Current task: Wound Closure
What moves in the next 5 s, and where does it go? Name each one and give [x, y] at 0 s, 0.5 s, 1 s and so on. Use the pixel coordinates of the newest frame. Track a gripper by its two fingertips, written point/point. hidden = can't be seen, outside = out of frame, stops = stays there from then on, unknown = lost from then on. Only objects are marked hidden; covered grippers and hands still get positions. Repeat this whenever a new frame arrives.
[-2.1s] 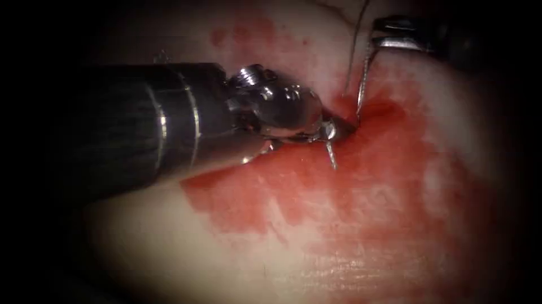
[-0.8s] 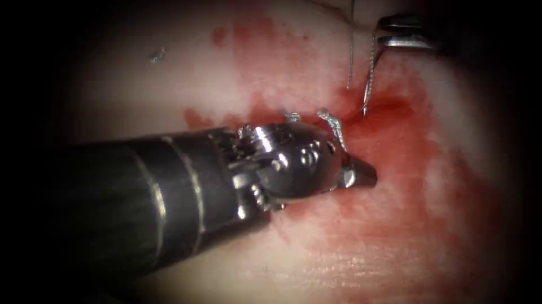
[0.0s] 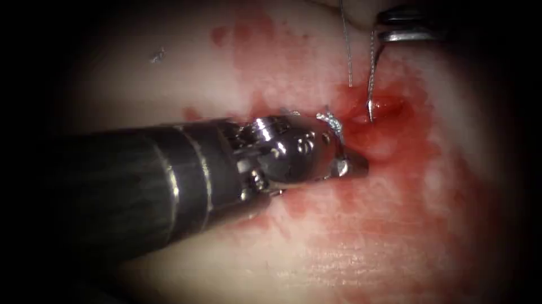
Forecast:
curved suture needle: [373, 74] [370, 78] [367, 79] [369, 87] [373, 118] [374, 156] [378, 146] [378, 142] [378, 140] [377, 142] [371, 142]
braided suture thread: [362, 52] [361, 53] [359, 53] [360, 52] [364, 50] [367, 54] [366, 55] [364, 55] [363, 56] [362, 57] [357, 65]
left gripper: [368, 165]/[368, 173] [370, 166]/[368, 173] [369, 167]/[368, 174] [372, 167]/[370, 173] [368, 163]/[367, 170] [362, 162]/[362, 169] [367, 153]/[367, 163] [376, 155]/[375, 187] [388, 165]/[390, 217] [400, 164]/[408, 211] [402, 165]/[411, 186]
right gripper: [379, 17]/[379, 36] [371, 22]/[371, 41] [363, 25]/[364, 43] [360, 29]/[363, 48] [354, 55]/[359, 72] [351, 98]/[359, 120] [379, 88]/[402, 131] [407, 88]/[436, 138] [413, 93]/[441, 144] [402, 99]/[429, 150] [401, 99]/[427, 148]

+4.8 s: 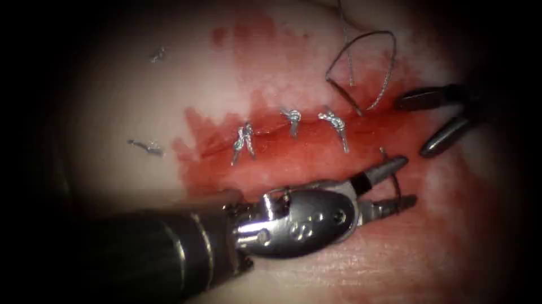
curved suture needle: [376, 143] [383, 142] [398, 153] [375, 162] [342, 146] [308, 129] [298, 143] [302, 177] [293, 179] [280, 174] [266, 169]
braided suture thread: [362, 57] [369, 72] [389, 83] [382, 86] [366, 80] [350, 74] [345, 75] [346, 82] [346, 92] [345, 104] [346, 112]
left gripper: [406, 160]/[417, 200] [415, 163]/[424, 178] [428, 163]/[437, 178] [399, 172]/[405, 187] [361, 171]/[364, 191] [322, 171]/[323, 195] [308, 196]/[307, 222] [310, 238]/[309, 264] [298, 241]/[296, 265] [281, 233]/[280, 257] [264, 226]/[262, 250]
right gripper: [395, 103]/[421, 154] [404, 99]/[429, 149] [405, 103]/[431, 154] [405, 108]/[431, 160] [408, 115]/[429, 169] [411, 121]/[428, 179] [396, 123]/[405, 174] [370, 122]/[368, 159] [370, 142]/[367, 170] [377, 168]/[375, 187] [383, 184]/[382, 200]

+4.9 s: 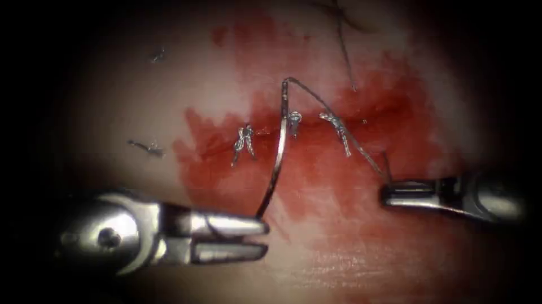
curved suture needle: [269, 169] [253, 169] [237, 169] [228, 169] [231, 171] [226, 176] [194, 198] [227, 247] [242, 249] [245, 251] [249, 253]
braided suture thread: [345, 114] [351, 104] [357, 94] [361, 88] [366, 93] [370, 110] [354, 118] [381, 171] [390, 174] [391, 175] [386, 170]
left gripper: [268, 227]/[267, 251] [244, 224]/[242, 248] [219, 221]/[218, 245] [205, 219]/[204, 244] [207, 222]/[207, 245] [204, 225]/[203, 248] [169, 246]/[167, 268] [195, 297]/[192, 303] [212, 299]/[209, 303] stops
right gripper: [383, 189]/[382, 201] [384, 165]/[384, 197] [386, 140]/[386, 194] [388, 138]/[385, 172] [402, 164]/[403, 176] [412, 185]/[415, 204] [457, 126]/[471, 179] [415, 45]/[420, 96] [343, 26]/[344, 64] [337, 45]/[337, 57] [355, 28]/[356, 39]

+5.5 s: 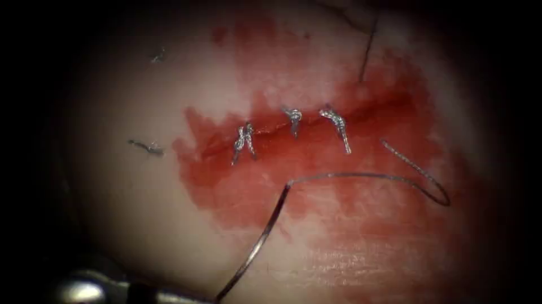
curved suture needle: [253, 256] [219, 263] hidden hidden hidden hidden hidden hidden hidden [296, 291] [295, 289]
braided suture thread: [381, 165] [354, 171] [382, 169] [381, 169] [381, 169] [380, 169] [381, 169] [381, 169] [379, 169] [367, 169] [364, 169]
left gripper: [217, 301]/[213, 303] [152, 274]/[128, 303] [128, 250]/[105, 300] [290, 283]/[276, 303] [360, 284]/[363, 303] [348, 270]/[354, 291] [345, 251]/[350, 263] [356, 229]/[362, 242] [356, 212]/[365, 232] [311, 211]/[334, 265] [297, 212]/[322, 267]
right gripper: [374, 10]/[375, 20] [449, 33]/[450, 65] [455, 53]/[459, 102] [443, 58]/[448, 114] [424, 62]/[432, 122] [417, 78]/[425, 143] [408, 118]/[417, 179] [393, 167]/[397, 201] [383, 200]/[385, 214] [398, 176]/[399, 188] [397, 173]/[398, 186]

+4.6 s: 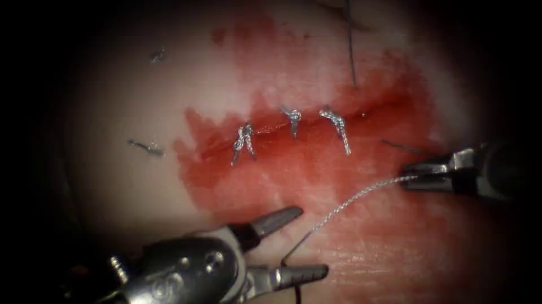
curved suture needle: [296, 291] [295, 289] [293, 287] [296, 278] [276, 258] [271, 237] [295, 218] [296, 239] [271, 215] [264, 199] [262, 187]
braided suture thread: [364, 169] [364, 169] [366, 167] [365, 156] [361, 129] [376, 104] [381, 104] [374, 104] [371, 100] [369, 98] [367, 95]
left gripper: [302, 210]/[328, 271] [296, 212]/[320, 266] [306, 232]/[316, 258] [309, 222]/[314, 235] [298, 178]/[303, 191] [318, 136]/[322, 149] [361, 134]/[364, 145] [365, 142]/[369, 155] [351, 119]/[353, 130] [348, 107]/[348, 117] [349, 99]/[348, 108]
right gripper: [401, 171]/[401, 182] [396, 174]/[397, 187] [395, 174]/[395, 187] [395, 162]/[404, 205] [423, 131]/[429, 165] [389, 105]/[389, 117] [361, 106]/[360, 119] [336, 103]/[335, 114] [336, 105]/[336, 115] [333, 103]/[333, 113] [329, 99]/[329, 110]

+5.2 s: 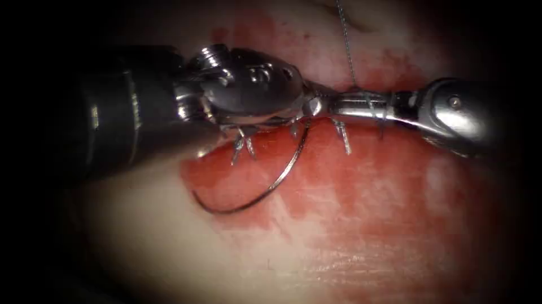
curved suture needle: [261, 182] [274, 176] [280, 182] [288, 187] [290, 193] [289, 198] [259, 161] [236, 103] [231, 58] [215, 29] [193, 14]
braided suture thread: [367, 95] [373, 88] [375, 87] [376, 92] [371, 90] [374, 97] [367, 97] [362, 82] [365, 73] [364, 81] [361, 91]
left gripper: [349, 95]/[347, 105] [363, 100]/[362, 108] [368, 103]/[366, 110] [377, 113]/[377, 122] [376, 115]/[377, 125] [367, 112]/[369, 123] [336, 68]/[336, 79] outside outside outside outside
right gripper: [327, 98]/[327, 109] [336, 77]/[335, 88] [343, 54]/[335, 85] [349, 46]/[335, 85] [342, 48]/[326, 83] [332, 66]/[324, 86] [342, 89]/[339, 99] [360, 94]/[356, 105] [374, 95]/[368, 106] [385, 114]/[379, 126] [390, 136]/[384, 146]

